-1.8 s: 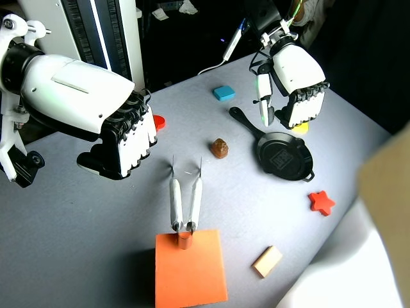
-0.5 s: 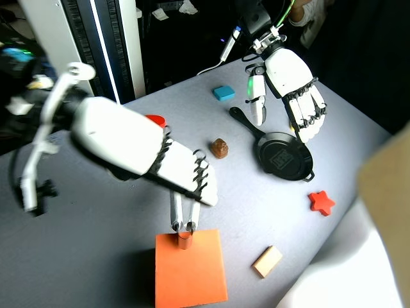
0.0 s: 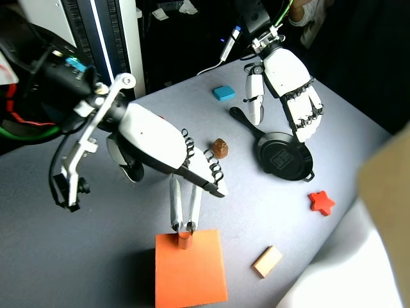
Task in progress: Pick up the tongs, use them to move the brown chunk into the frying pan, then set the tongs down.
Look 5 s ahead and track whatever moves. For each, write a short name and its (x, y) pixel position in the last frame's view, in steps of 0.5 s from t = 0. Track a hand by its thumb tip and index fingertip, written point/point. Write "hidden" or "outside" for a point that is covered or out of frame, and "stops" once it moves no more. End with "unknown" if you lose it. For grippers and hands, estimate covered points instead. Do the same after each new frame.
white-handled metal tongs: (186, 203) (186, 203) (186, 203) (186, 203) (185, 204) (183, 204) (182, 204) (182, 198) (182, 183) (181, 168) (184, 154)
orange box: (190, 269) (190, 269) (190, 269) (190, 269) (189, 269) (188, 269) (185, 271) (178, 275) stops
left robot hand: (136, 179)/(221, 184) (146, 189)/(231, 197) (155, 198)/(237, 206) (158, 206)/(239, 214) (159, 211)/(232, 218) (162, 213)/(220, 219) (164, 216)/(209, 219) (166, 214)/(203, 216) (168, 202)/(204, 205) (169, 181)/(205, 189) (175, 159)/(204, 176)
right robot hand: (256, 124)/(301, 141) (259, 126)/(304, 142) (260, 127)/(304, 143) (258, 127)/(302, 143) (255, 128)/(299, 145) (253, 128)/(296, 146) (251, 129)/(294, 147) (253, 129)/(295, 146) (256, 130)/(299, 147) (262, 131)/(304, 147) (265, 132)/(307, 148)

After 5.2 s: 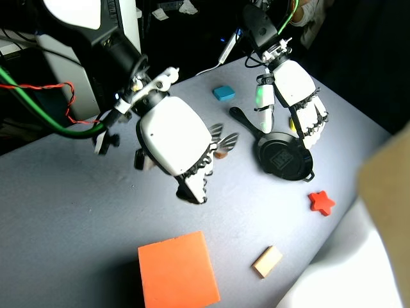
white-handled metal tongs: (187, 148) (188, 146) (190, 144) (191, 143) (190, 147) (187, 152) (188, 156) (188, 155) (188, 155) (194, 156) (218, 161)
brown chunk: (219, 148) (219, 148) (219, 148) (219, 148) (219, 148) (219, 148) (219, 148) (218, 147) (218, 146) (223, 146) (250, 148)
left robot hand: (179, 149)/(204, 171) (180, 146)/(205, 168) (181, 143)/(206, 166) (182, 141)/(206, 165) (181, 143)/(204, 170) (180, 148)/(202, 175) (181, 152)/(201, 178) (181, 151)/(196, 173) (182, 151)/(195, 172) (188, 152)/(203, 173) (212, 156)/(229, 178)
right robot hand: (266, 132)/(308, 148) (268, 132)/(309, 147) (270, 133)/(310, 147) (271, 133)/(311, 147) (272, 133)/(311, 146) (272, 133)/(312, 146) (272, 133)/(312, 146) (272, 133)/(312, 146) (271, 133)/(311, 146) (272, 133)/(313, 146) (280, 134)/(320, 146)

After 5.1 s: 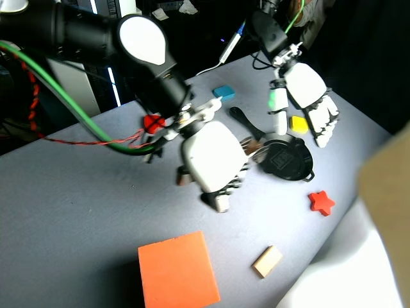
white-handled metal tongs: (223, 162) (249, 164) (263, 169) (259, 169) (261, 166) (254, 159) (229, 150) (207, 155) (201, 165) (196, 174) (194, 178)
brown chunk: (255, 149) (276, 148) (285, 153) (280, 155) (280, 161) stops
left robot hand: (217, 157)/(234, 179) (242, 158)/(259, 181) (256, 163)/(273, 187) (252, 164)/(269, 186) (252, 160)/(274, 187) (245, 154)/(270, 180) (219, 151)/(251, 167) (196, 158)/(231, 170) (186, 165)/(230, 178) (175, 171)/(229, 186) (156, 166)/(222, 187)
right robot hand: (281, 134)/(322, 146) (297, 134)/(336, 144) (302, 133)/(338, 142) (304, 132)/(340, 140) (304, 132)/(340, 140) (302, 133)/(338, 141) (289, 135)/(327, 147) (270, 135)/(310, 151) (268, 135)/(307, 152) (265, 135)/(304, 152) (263, 135)/(303, 153)

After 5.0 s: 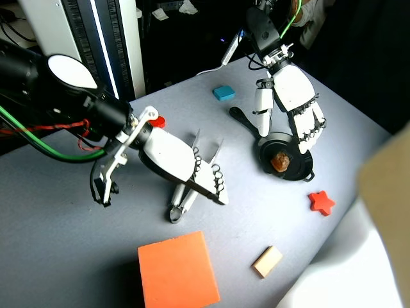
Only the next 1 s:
left robot hand: (156, 166)/(222, 187) (145, 154)/(188, 168) (123, 149)/(151, 154)
right robot hand: (263, 135)/(303, 153) (259, 135)/(291, 153) (247, 133)/(267, 141)

